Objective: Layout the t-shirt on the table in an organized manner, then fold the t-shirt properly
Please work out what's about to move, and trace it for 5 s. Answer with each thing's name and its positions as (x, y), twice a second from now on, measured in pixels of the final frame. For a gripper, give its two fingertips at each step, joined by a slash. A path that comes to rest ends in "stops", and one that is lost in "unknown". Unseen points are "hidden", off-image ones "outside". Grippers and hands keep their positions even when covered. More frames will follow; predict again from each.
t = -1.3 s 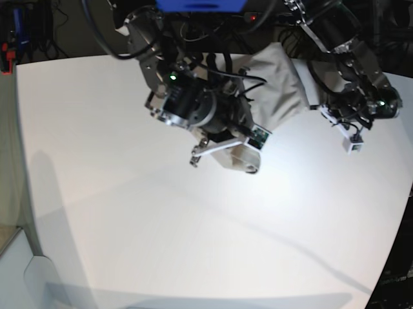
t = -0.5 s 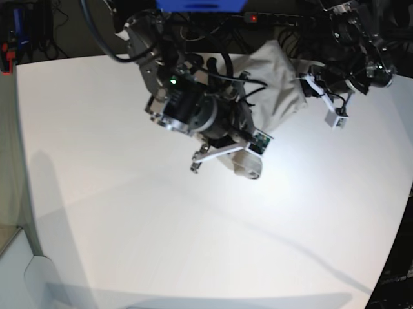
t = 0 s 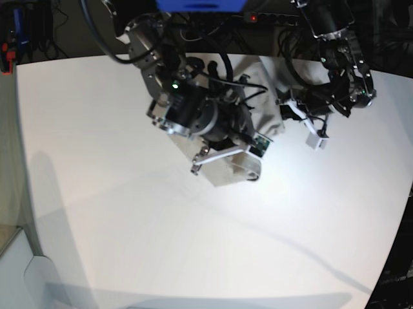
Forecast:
light grey t-shirt: (227, 119) (225, 124) (222, 128) (220, 132) (220, 133) (220, 133) (220, 134) (220, 134) (220, 133) stops
robot's left gripper: (275, 111)/(275, 111) (265, 139)/(265, 139) (270, 138)/(269, 138) (279, 136)/(279, 136) (292, 140)/(280, 141) (316, 129)/(309, 129) (333, 124)/(326, 125) (333, 124)/(327, 126) (333, 125)/(327, 126) (336, 128)/(329, 129) (336, 128)/(329, 129)
robot's right gripper: (247, 135)/(244, 139) (247, 134)/(244, 139) (249, 141)/(247, 145) (253, 140)/(251, 144) (263, 140)/(251, 164) (226, 166)/(219, 174) (217, 145)/(215, 147) (249, 110)/(248, 112) (231, 156)/(229, 158) (241, 149)/(240, 151) (284, 132)/(283, 134)

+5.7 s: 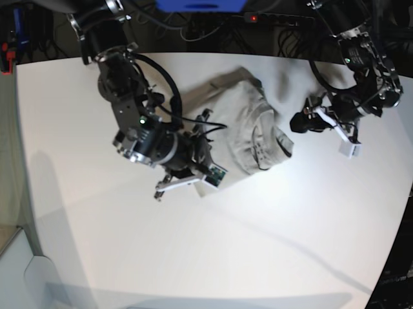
light grey t-shirt: (225, 132) (225, 132) (225, 132) (224, 132) (221, 133) (214, 136) (206, 138) (208, 138) (203, 145) (183, 139) (173, 134)
robot's left gripper: (310, 128)/(295, 128) (289, 124)/(264, 123) (288, 132)/(267, 133) (274, 127)/(252, 130) (265, 140)/(243, 145) (249, 143)/(244, 144) (245, 149)/(241, 150) (249, 155)/(245, 155) (239, 181)/(235, 178) (210, 188)/(207, 183) (173, 177)/(173, 171)
robot's right gripper: (212, 164)/(211, 167) (200, 155)/(190, 173) (202, 155)/(191, 173) (200, 157)/(189, 175) (197, 157)/(186, 175) (172, 175)/(159, 190) (154, 181)/(140, 195) (128, 187)/(112, 199) (104, 190)/(87, 198) (80, 180)/(63, 186) (75, 173)/(58, 178)

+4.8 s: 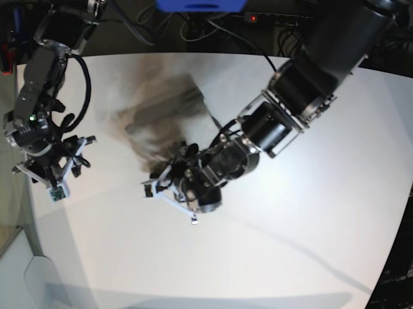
light grey t-shirt: (174, 134) (172, 135) (175, 139) (178, 143) (180, 147) (181, 147) (181, 147) (184, 145) (186, 144) (184, 143) (182, 142)
robot's left gripper: (184, 178)/(183, 173) (176, 180)/(176, 173) (169, 206)/(170, 165) (189, 230)/(186, 189) (207, 255)/(191, 215) (325, 246)/(292, 217) (397, 172)/(384, 167) (400, 167)/(386, 162) (364, 163)/(350, 158) (358, 156)/(344, 151) (352, 153)/(338, 149)
robot's right gripper: (79, 174)/(62, 180) (71, 171)/(54, 176) (71, 170)/(54, 175) (73, 168)/(55, 173) (78, 166)/(61, 172) (130, 173)/(122, 177) (181, 140)/(179, 141) (193, 116)/(191, 117) (155, 145)/(153, 146) (150, 128)/(148, 130) (139, 151)/(137, 153)

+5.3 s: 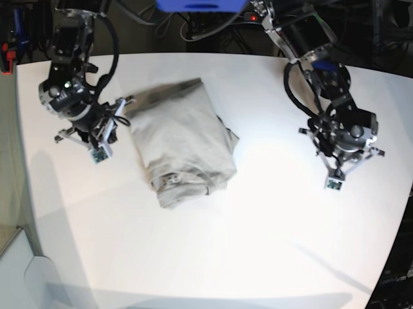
robot's left gripper: (341, 154)/(330, 151) (307, 136)/(302, 134) (269, 143)/(265, 139) (234, 153)/(230, 149) (205, 154)/(201, 151) (212, 156)/(208, 153) (237, 171)/(233, 167) (319, 180)/(314, 178) (380, 103)/(375, 102) (374, 72)/(369, 70) (364, 56)/(364, 56)
robot's right gripper: (117, 139)/(115, 140) (110, 141)/(108, 142) (128, 127)/(126, 128) (148, 114)/(146, 115) (153, 110)/(152, 111) (141, 116)/(140, 117) (129, 131)/(127, 132) (113, 138)/(110, 139) (113, 122)/(111, 123) (82, 90)/(81, 90) (77, 57)/(76, 57)

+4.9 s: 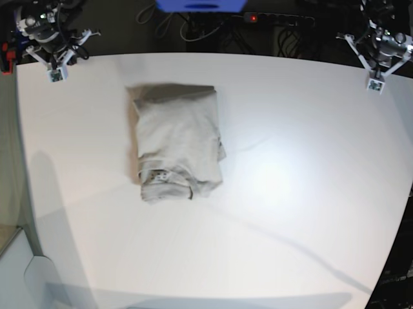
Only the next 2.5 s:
robot's left gripper: (366, 56)/(366, 56) (329, 32)/(329, 32) (296, 10)/(296, 10) outside (255, 8)/(255, 8) (265, 11)/(265, 11)
robot's right gripper: (76, 62)/(74, 63) (92, 28)/(90, 28) (127, 2)/(126, 2) outside outside outside

